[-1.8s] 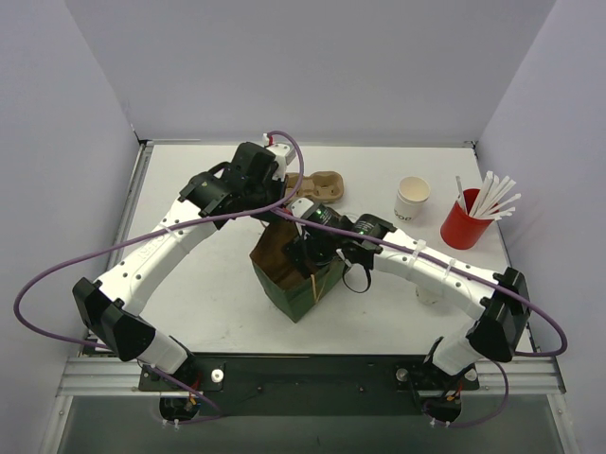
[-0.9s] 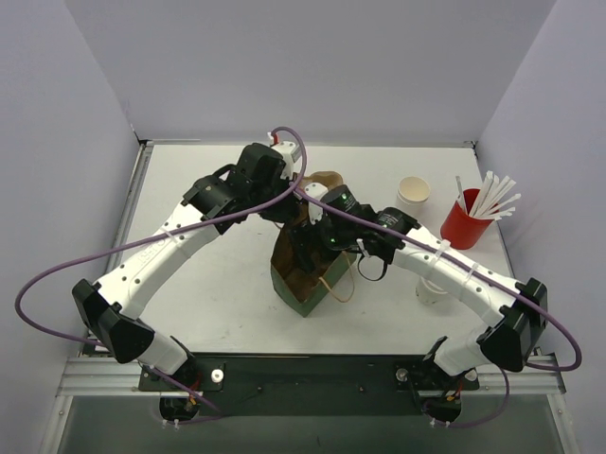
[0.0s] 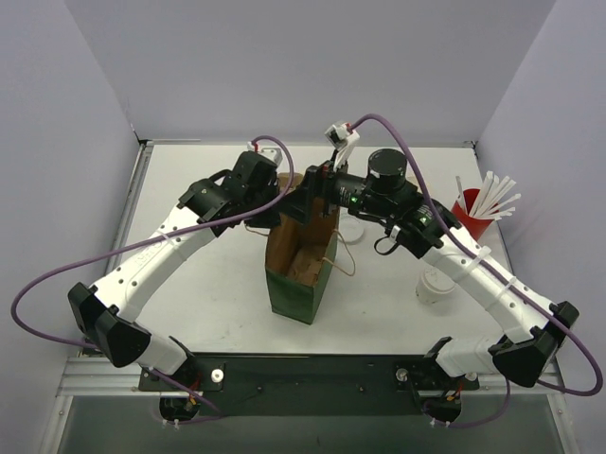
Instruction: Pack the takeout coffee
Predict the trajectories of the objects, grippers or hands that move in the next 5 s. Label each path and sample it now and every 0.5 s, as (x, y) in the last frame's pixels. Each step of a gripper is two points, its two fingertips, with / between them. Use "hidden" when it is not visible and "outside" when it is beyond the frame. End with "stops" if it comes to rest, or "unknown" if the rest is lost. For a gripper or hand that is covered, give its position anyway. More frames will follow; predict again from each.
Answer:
white lidded coffee cup: (434, 286) (434, 286) (434, 286) (434, 286) (434, 286) (434, 286) (435, 285) (436, 283) (420, 280) (405, 282) (398, 282)
robot's right gripper: (274, 202)/(297, 186) (365, 207)/(404, 214) (421, 264)/(459, 283) (423, 267)/(458, 286) (426, 266)/(456, 283) (425, 269)/(455, 283) (425, 270)/(455, 283) (428, 268)/(455, 281) (417, 266)/(443, 277) (392, 271)/(418, 278) (386, 270)/(416, 277)

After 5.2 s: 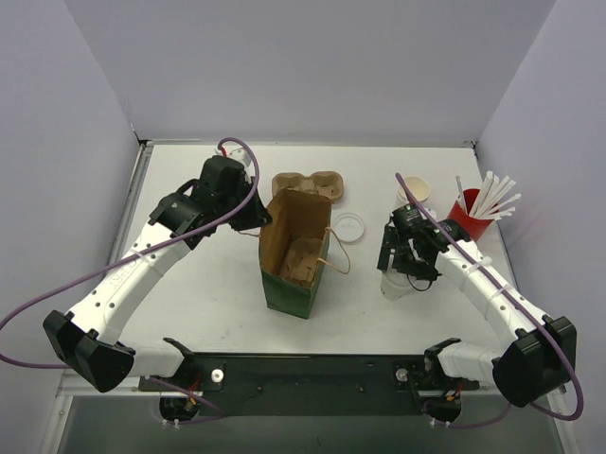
green paper bag: (294, 252) (294, 252) (294, 252) (294, 252) (294, 252) (294, 252) (294, 252) (294, 252) (294, 251) (287, 242) (282, 228)
white lidded coffee cup: (398, 281) (398, 280) (398, 281) (400, 282) (400, 283) (400, 283) (400, 283) (400, 284) (399, 283) (395, 273) (390, 242)
brown pulp cup carrier: (300, 265) (300, 265) (300, 265) (300, 265) (300, 265) (300, 265) (300, 265) (300, 265) (300, 264) (290, 255) (280, 237)
robot's left gripper: (270, 219)/(270, 219) (270, 219)/(270, 219) (270, 219)/(270, 219) (270, 219)/(270, 219) (270, 219)/(270, 219) (270, 219)/(270, 219) (270, 219)/(270, 219) (270, 218)/(270, 218) (270, 219)/(270, 219) (264, 213)/(264, 213) (259, 182)/(259, 182)
robot's right gripper: (385, 270)/(416, 276) (385, 268)/(417, 275) (384, 268)/(416, 275) (387, 271)/(418, 278) (386, 270)/(418, 277) (385, 270)/(418, 278) (386, 272)/(418, 279) (387, 274)/(417, 280) (388, 275)/(416, 280) (386, 265)/(414, 271) (384, 232)/(412, 240)

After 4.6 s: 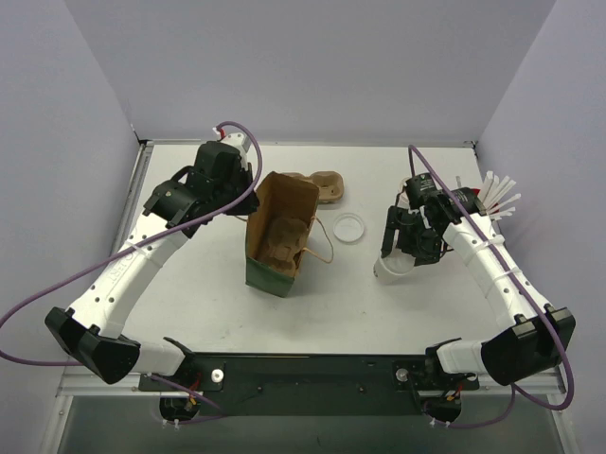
green paper bag: (281, 234) (282, 227) (281, 218) (279, 226) (281, 234) (286, 234) (295, 234) (305, 241) (323, 245) (333, 248) (334, 248)
white lidded coffee cup: (394, 266) (388, 233) (381, 210) (373, 201) (369, 203) (358, 203) (332, 212) (337, 221) (345, 221) (345, 225) (339, 238)
brown pulp cup carrier: (282, 246) (279, 234) (275, 225) hidden hidden hidden hidden hidden hidden hidden hidden
robot's left gripper: (258, 202)/(258, 202) (270, 188)/(270, 188) (269, 181)/(269, 181) (274, 183)/(274, 183) (284, 190)/(284, 190) (291, 193)/(291, 193) (298, 185)/(298, 185) (314, 202)/(314, 202) (322, 204)/(322, 204) (314, 206)/(314, 206) (302, 216)/(302, 216)
robot's right gripper: (385, 256)/(413, 263) (383, 224)/(411, 233) (382, 202)/(408, 214) (375, 195)/(400, 209) (369, 198)/(392, 213) (358, 195)/(377, 212) (327, 202)/(348, 217) (333, 214)/(357, 226) (338, 211)/(365, 222) (338, 212)/(365, 220) (327, 234)/(356, 236)

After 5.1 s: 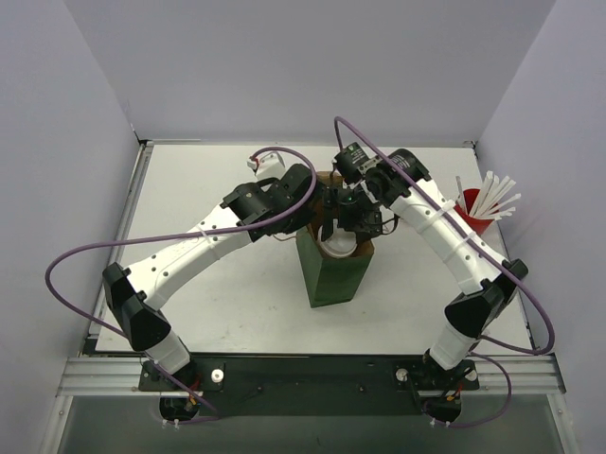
white lidded coffee cup: (337, 242) (337, 247) (337, 250) (337, 254) (337, 258) hidden hidden hidden hidden hidden hidden
robot's right gripper: (324, 239)/(353, 240) (322, 248)/(351, 246) (323, 253)/(352, 251) (321, 259)/(349, 256) (323, 266)/(351, 263) (324, 269)/(351, 265) stops

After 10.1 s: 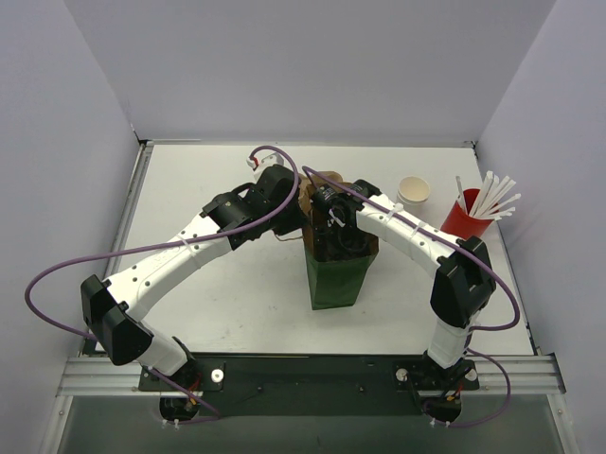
robot's right gripper: (326, 275)/(353, 272) (323, 275)/(355, 272) (317, 275)/(351, 272) (317, 275)/(350, 271) (317, 275)/(350, 271) (318, 274)/(352, 270) (322, 272)/(356, 268) (323, 270)/(357, 265) (317, 263)/(352, 259) stops

